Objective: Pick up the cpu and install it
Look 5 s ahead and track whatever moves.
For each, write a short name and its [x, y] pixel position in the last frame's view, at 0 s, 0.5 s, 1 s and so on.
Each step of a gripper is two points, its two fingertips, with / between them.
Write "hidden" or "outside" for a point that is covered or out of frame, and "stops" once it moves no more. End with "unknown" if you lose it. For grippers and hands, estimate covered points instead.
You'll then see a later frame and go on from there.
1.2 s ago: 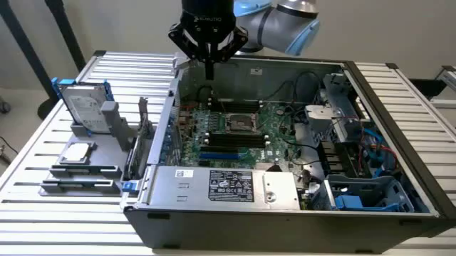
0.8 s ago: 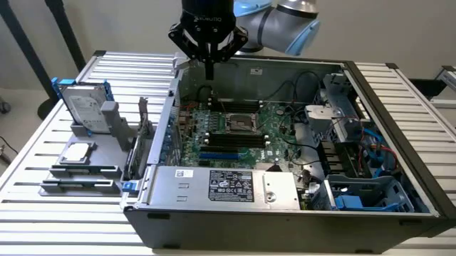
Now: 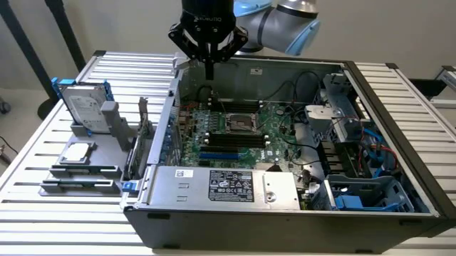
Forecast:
gripper: [210, 78]/[210, 78] [202, 78]/[202, 78] [190, 78]/[190, 78] [178, 78]/[178, 78] [166, 79]/[165, 79] [154, 80]/[153, 80] [141, 81]/[141, 81] [129, 82]/[129, 82] [117, 84]/[116, 84] [104, 85]/[104, 85] [92, 87]/[91, 87]

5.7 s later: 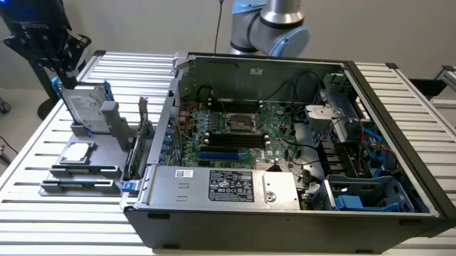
gripper: [74, 88]/[74, 88] [63, 89]/[62, 89] [53, 89]/[53, 89] [48, 88]/[47, 88] [48, 88]/[47, 88] [48, 88]/[47, 88] [48, 88]/[47, 88] [53, 88]/[42, 87] [58, 91]/[39, 90] [62, 94]/[40, 93] [64, 98]/[41, 97]

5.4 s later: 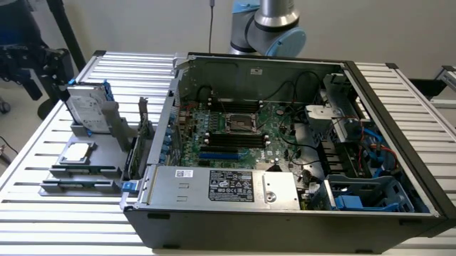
gripper: [67, 101]/[41, 100] [69, 104]/[43, 103] [71, 108]/[45, 107] [72, 112]/[47, 112] [74, 116]/[48, 116] [75, 120]/[49, 120] [76, 124]/[50, 125] [77, 128]/[51, 129] [78, 133]/[52, 134] [78, 137]/[53, 138] [80, 140]/[55, 141]

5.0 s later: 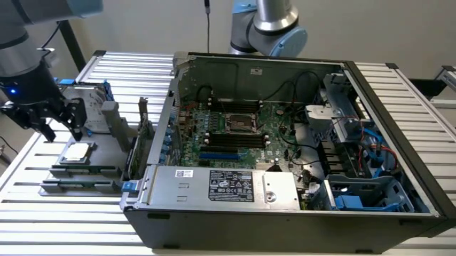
gripper: [80, 140]/[55, 141] [81, 143]/[57, 144] [83, 146]/[59, 147] [84, 148]/[60, 149] [85, 151]/[62, 152] [85, 151]/[62, 152] [87, 151]/[61, 151] [88, 152]/[62, 152] stops

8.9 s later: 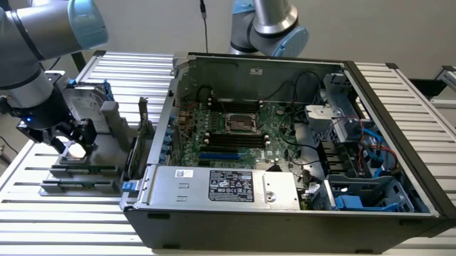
silver square CPU: [76, 151] [76, 151] [76, 151] [76, 151] [76, 151] [76, 150] [75, 149] [75, 148] [74, 147] [69, 140] [65, 134]
gripper: [90, 153]/[65, 153] [90, 153]/[65, 153] [90, 154]/[65, 154] [90, 154]/[65, 154] [89, 154]/[68, 154] [88, 154]/[69, 154] [88, 153]/[68, 153] [87, 153]/[68, 152] [86, 151]/[66, 150] [82, 144]/[62, 144] [78, 138]/[58, 138]

